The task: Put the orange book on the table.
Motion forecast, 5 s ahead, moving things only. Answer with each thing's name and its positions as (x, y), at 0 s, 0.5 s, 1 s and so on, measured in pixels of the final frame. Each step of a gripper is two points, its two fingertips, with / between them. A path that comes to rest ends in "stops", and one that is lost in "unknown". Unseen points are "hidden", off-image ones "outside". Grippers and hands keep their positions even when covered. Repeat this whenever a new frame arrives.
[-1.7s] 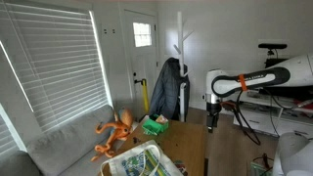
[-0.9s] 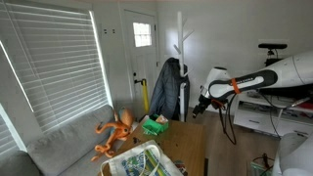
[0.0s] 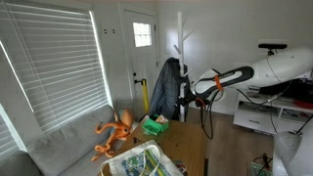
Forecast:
gripper: (181, 106)/(174, 107) (181, 106)/(174, 108) (178, 109)/(175, 112) (177, 110)/(173, 114) (175, 109)/(171, 113) (173, 110)/(169, 113) (170, 108)/(167, 110) (167, 109)/(164, 110) (162, 114)/(161, 113) (162, 117)/(159, 116) (161, 116)/(158, 115)

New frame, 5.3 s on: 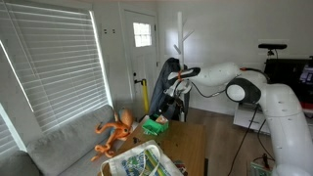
small orange book: (161, 121) (161, 121) (161, 122) (161, 114) (161, 108) (159, 110) (158, 114) (167, 116) (187, 118) (201, 119) (204, 122)
gripper: (160, 116)/(158, 115) (159, 117)/(157, 116) (158, 120)/(158, 119) (160, 111)/(160, 111) (157, 106)/(157, 106) (156, 108)/(156, 108) (154, 111)/(155, 110) (162, 114)/(164, 113) (183, 118)/(184, 116) (199, 120)/(199, 118) (200, 123)/(200, 121)

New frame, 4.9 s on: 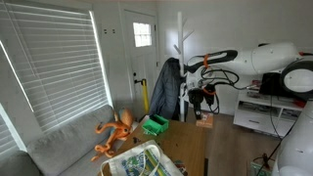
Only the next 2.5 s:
small orange book: (205, 120) (199, 130) (194, 139) (188, 147) (186, 151) (193, 157)
gripper: (200, 121)/(200, 119) (198, 135)/(197, 134) (193, 146)/(192, 145) (183, 147)/(183, 147) (181, 151)/(181, 151) (186, 151)/(186, 151)

